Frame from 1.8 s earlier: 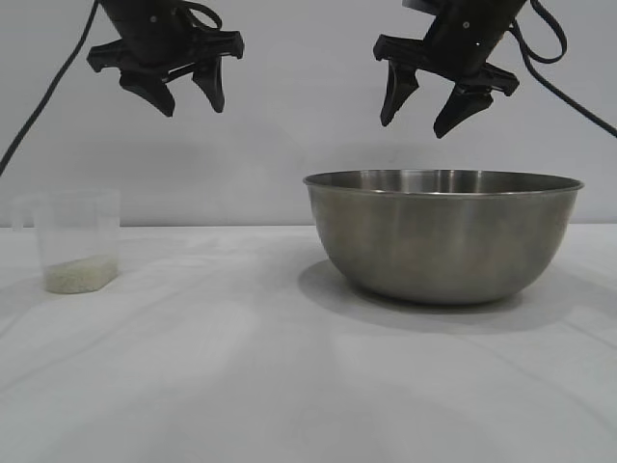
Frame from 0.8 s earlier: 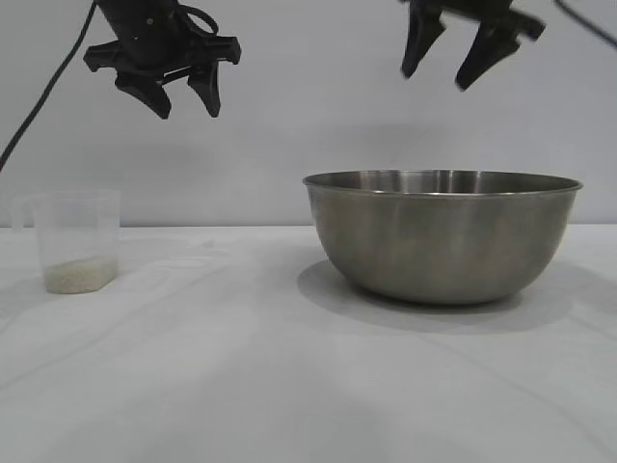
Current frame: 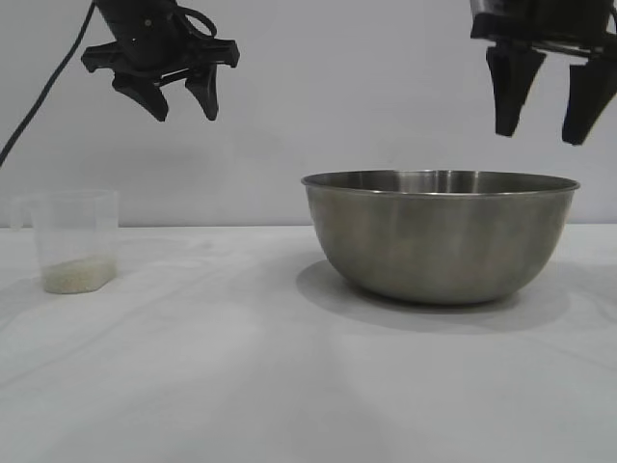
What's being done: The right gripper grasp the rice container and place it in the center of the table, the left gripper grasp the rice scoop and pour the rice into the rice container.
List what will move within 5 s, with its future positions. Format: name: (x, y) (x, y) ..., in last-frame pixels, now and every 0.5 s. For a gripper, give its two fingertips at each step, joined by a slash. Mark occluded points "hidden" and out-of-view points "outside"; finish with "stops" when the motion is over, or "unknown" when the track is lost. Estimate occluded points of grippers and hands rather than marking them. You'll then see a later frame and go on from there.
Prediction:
stainless steel bowl: (442, 234) (441, 234) (416, 234) (392, 234) (368, 233) stops
left gripper: (162, 121)/(212, 120) (162, 121)/(212, 120) (162, 120)/(212, 120) (162, 120)/(212, 120) (162, 120)/(212, 120) (162, 120)/(212, 120) (162, 120)/(212, 120) (162, 120)/(212, 120) (162, 118)/(212, 117) (158, 95)/(205, 95) outside
right gripper: (504, 134)/(573, 144) (520, 204)/(581, 212) (490, 206)/(555, 220) (459, 208)/(529, 228) (429, 210)/(502, 235) (489, 149)/(563, 158) (520, 118)/(595, 118) outside outside outside outside

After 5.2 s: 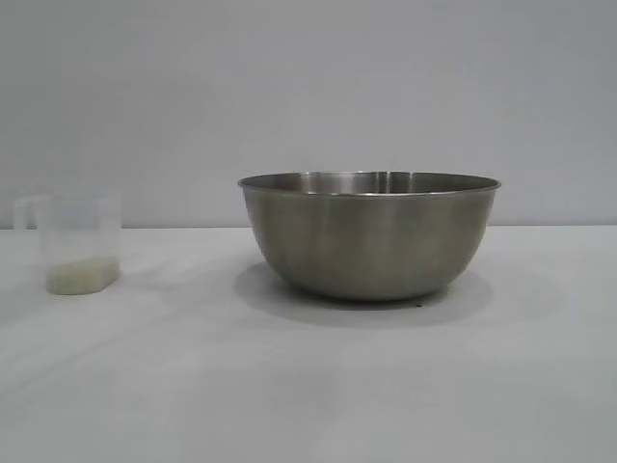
clear plastic measuring cup: (75, 241) (75, 241) (75, 241) (75, 241) (75, 241) (77, 241) (88, 242) (96, 239) (136, 201) (195, 143) (254, 85)
left gripper: outside (29, 25)/(75, 18) outside outside outside (20, 255)/(19, 228) (52, 236)/(55, 216) (78, 213)/(80, 200) (122, 167)/(124, 158) (177, 110)/(180, 99) (232, 52)/(235, 41)

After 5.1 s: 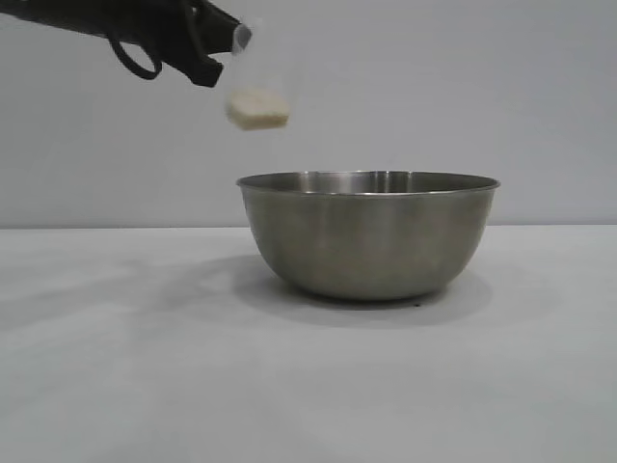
clear plastic measuring cup: (263, 75) (296, 111) (329, 148) (325, 126) (293, 82) (180, 97) (99, 177) (95, 232) (93, 243) stops
left gripper: (241, 42)/(244, 32) (295, 70)/(300, 60) (349, 97)/(356, 88) (354, 83)/(361, 71) (310, 41)/(314, 29) (198, 74)/(203, 61) (87, 143)/(91, 130) (79, 193)/(83, 180) (64, 223)/(71, 208) outside outside

